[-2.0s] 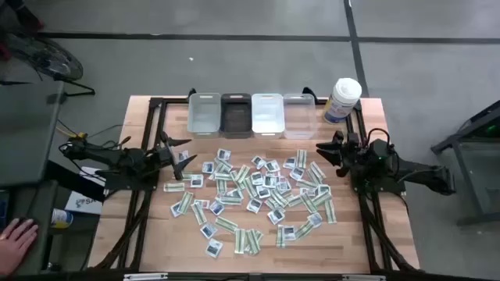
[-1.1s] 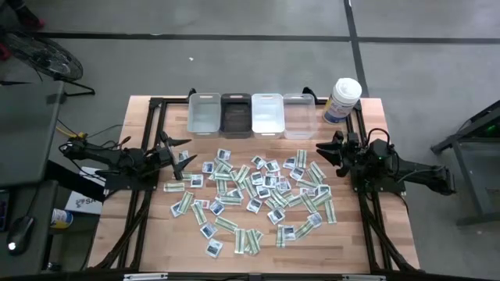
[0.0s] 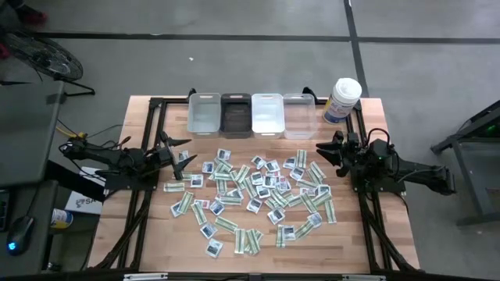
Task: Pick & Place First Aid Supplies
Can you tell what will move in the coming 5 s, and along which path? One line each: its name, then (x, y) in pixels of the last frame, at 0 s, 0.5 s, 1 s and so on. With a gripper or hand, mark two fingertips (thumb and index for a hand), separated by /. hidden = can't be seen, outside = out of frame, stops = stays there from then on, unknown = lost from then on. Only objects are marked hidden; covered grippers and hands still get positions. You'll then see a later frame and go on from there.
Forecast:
robot's right gripper: (316, 151)/(315, 146) (316, 151)/(315, 146) (316, 151)/(315, 146) (317, 150)/(316, 145) (319, 150)/(319, 145) (313, 151)/(315, 146) (320, 149)/(323, 144) (317, 153)/(324, 145) (304, 157)/(314, 156) (297, 159)/(306, 158) (301, 160)/(309, 158)

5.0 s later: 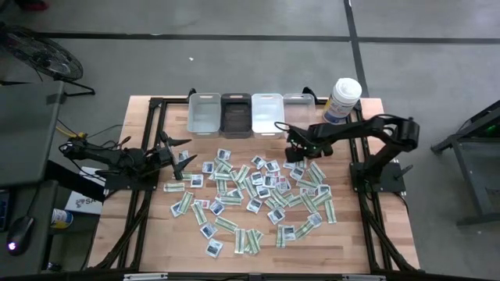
green and white wrapped bandage: (301, 158) (303, 159) (305, 158) (304, 148) (305, 133) (301, 125) (296, 119) (293, 119) (290, 119) stops
robot's right gripper: (301, 160)/(309, 158) (305, 159)/(309, 158) (308, 158)/(308, 158) (304, 147)/(304, 147) (303, 129)/(303, 129) (296, 120)/(296, 120) (299, 116)/(299, 116) (297, 119)/(299, 119) (295, 122)/(301, 119) (300, 123)/(308, 119) (314, 135)/(321, 129)

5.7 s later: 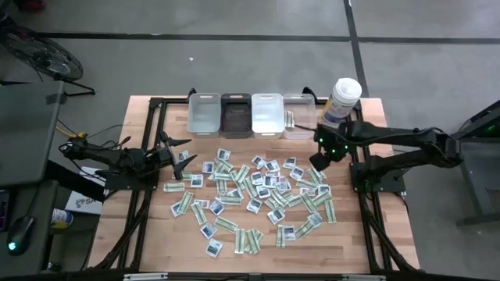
green and white wrapped bandage: (318, 170) (318, 170) (316, 170) (315, 170) (313, 169) (309, 159) (303, 136) (299, 120) stops
robot's right gripper: (319, 166)/(327, 162) (314, 169)/(322, 165) (311, 168)/(318, 165) (312, 165)/(317, 163) (310, 163)/(312, 162) (306, 157)/(306, 157) (303, 117)/(303, 117) (303, 114)/(303, 114) (300, 116)/(304, 115) (300, 122)/(307, 119) (311, 154)/(317, 152)

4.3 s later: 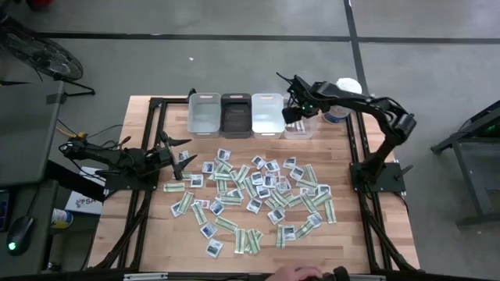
green and white wrapped bandage: (311, 173) (311, 173) (311, 173) (311, 173) (311, 173) (310, 173) (305, 162) (303, 127) (301, 122) (297, 123) (295, 123)
robot's right gripper: (296, 117)/(303, 115) (306, 142)/(312, 139) (313, 164)/(319, 162) (309, 171)/(315, 168) (309, 172)/(314, 171) (311, 171)/(312, 171) (304, 157)/(304, 157) (304, 123)/(304, 123) (299, 115)/(299, 115) (295, 118)/(295, 118) (294, 118)/(299, 116)

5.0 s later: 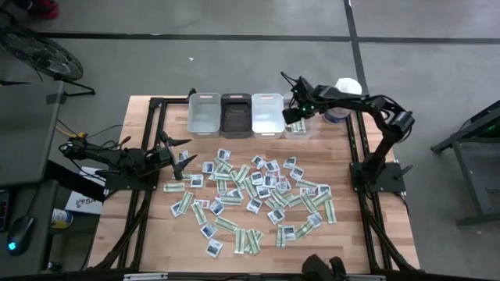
robot's right gripper: (294, 118)/(299, 116) (291, 119)/(296, 117) (296, 119)/(300, 115) (304, 139)/(308, 135) (310, 150)/(314, 147) (325, 167)/(330, 164) (315, 178)/(320, 174) (305, 185)/(307, 179) (300, 183)/(300, 176) stops

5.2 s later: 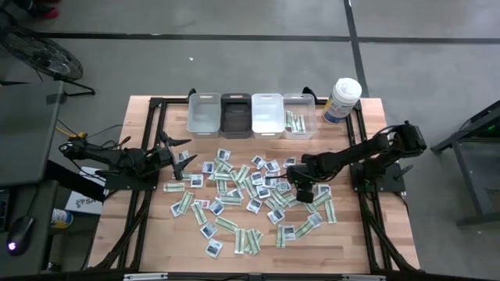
green and white wrapped bandage: (305, 187) (305, 186) (305, 185) hidden hidden (295, 112) stops
hand on the right: outside outside outside outside outside (320, 279)/(330, 276) (323, 279)/(330, 265) (323, 278)/(330, 264) (319, 279)/(333, 272) outside outside
robot's right gripper: (300, 184)/(301, 181) (302, 185)/(302, 185) (302, 178)/(302, 178) (303, 160)/(303, 159) (301, 126)/(301, 126) (295, 109)/(295, 109) (296, 107)/(296, 107) (294, 109)/(300, 108) (294, 116)/(302, 113) (301, 137)/(309, 132) (306, 165)/(314, 161)

